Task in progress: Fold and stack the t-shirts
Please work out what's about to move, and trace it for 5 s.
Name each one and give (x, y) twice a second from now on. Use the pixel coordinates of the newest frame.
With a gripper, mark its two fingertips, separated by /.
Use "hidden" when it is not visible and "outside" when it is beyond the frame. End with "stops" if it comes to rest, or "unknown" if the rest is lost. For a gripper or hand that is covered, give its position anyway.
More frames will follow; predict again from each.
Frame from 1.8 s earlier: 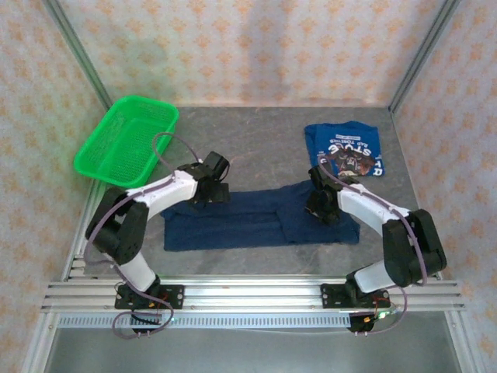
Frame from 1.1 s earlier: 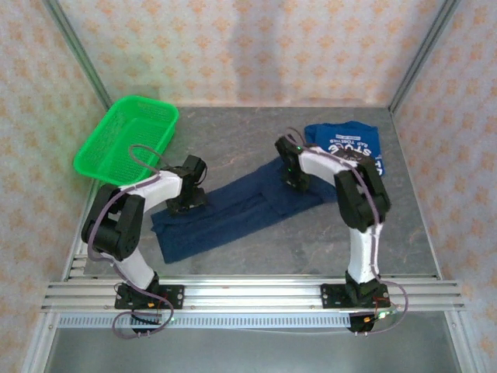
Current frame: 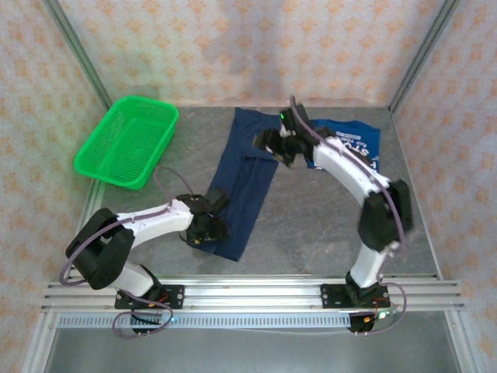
robot's left gripper: (200, 239)/(222, 236) (202, 228)/(226, 223) (184, 252)/(203, 245) (185, 251)/(200, 243) (188, 250)/(203, 242) (215, 229)/(224, 225) (195, 239)/(211, 232) (195, 247)/(207, 242) (203, 243)/(203, 243) (212, 242)/(212, 242) (210, 240)/(210, 240)
robot's right gripper: (258, 145)/(274, 155) (262, 213)/(278, 223) (244, 242)/(258, 251) (244, 243)/(256, 252) (243, 245)/(256, 253) (250, 252)/(254, 254) (246, 250)/(254, 254) (244, 249)/(253, 253) (248, 252)/(248, 252) (239, 253)/(239, 253) (254, 251)/(254, 251)

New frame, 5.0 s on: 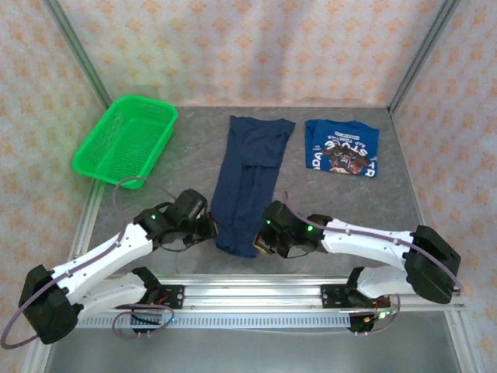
navy t-shirt with white print: (249, 183) (251, 166) (252, 165) stops
robot's left gripper: (214, 232)/(214, 232) (218, 181)/(218, 181) (229, 164)/(229, 164) (221, 158)/(232, 154) (214, 168)/(217, 166) (228, 177)/(228, 177) (209, 136)/(222, 128) (205, 203)/(218, 195) (210, 205)/(222, 197) (213, 205)/(223, 198) (225, 198)/(225, 198)
robot's right gripper: (257, 244)/(257, 244) (265, 190)/(265, 190) (272, 182)/(272, 182) (271, 165)/(278, 173) (259, 179)/(259, 179) (258, 182)/(258, 182) (262, 145)/(268, 154) (260, 208)/(271, 220) (258, 209)/(268, 220) (257, 206)/(264, 215) (265, 201)/(265, 201)

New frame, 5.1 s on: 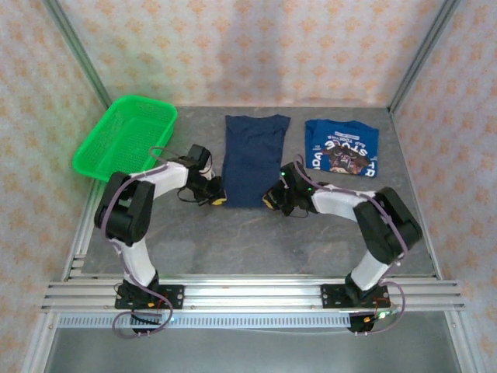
navy t-shirt with white print: (252, 161) (250, 192) (251, 183) (251, 178) (252, 175) stops
robot's left gripper: (224, 200)/(224, 200) (219, 228)/(219, 228) (221, 209)/(221, 209) (226, 168)/(226, 168) (228, 164)/(233, 161) (210, 103)/(225, 91) (195, 172)/(218, 161) (212, 182)/(232, 172) (222, 177)/(241, 168) stops
robot's right gripper: (266, 201)/(266, 201) (263, 231)/(263, 231) (271, 209)/(271, 209) (274, 170)/(274, 170) (272, 162)/(277, 166) (290, 111)/(300, 125) (281, 173)/(298, 183) (276, 174)/(295, 185) (281, 171)/(299, 182) (281, 178)/(301, 190) (266, 170)/(286, 180)

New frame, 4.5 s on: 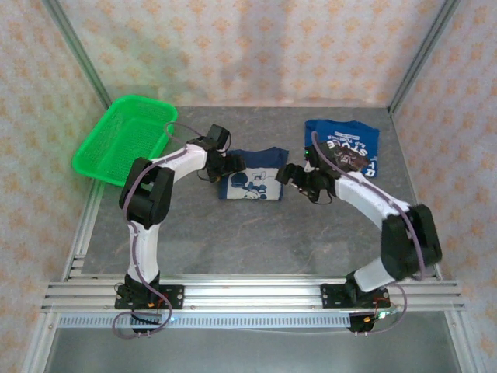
navy t-shirt with white print: (252, 174) (252, 174) (252, 173) (265, 167) (287, 156) (308, 145) (331, 145) (344, 145) stops
robot's left gripper: (224, 177)/(242, 170) (224, 177)/(242, 170) (226, 177)/(243, 170) (235, 174)/(253, 165) (236, 150)/(257, 140) (213, 144)/(239, 137) (189, 160)/(216, 153) (155, 183)/(184, 173) (135, 205)/(163, 197) (145, 180)/(172, 176) (146, 179)/(173, 174)
robot's right gripper: (280, 179)/(300, 191) (266, 169)/(285, 179) (271, 173)/(277, 175) (278, 167)/(279, 168) (302, 137)/(303, 137) (316, 123)/(317, 123) (341, 121)/(348, 122) (354, 133)/(381, 144) (347, 199)/(373, 210) (343, 169)/(368, 179) (343, 169)/(368, 178)

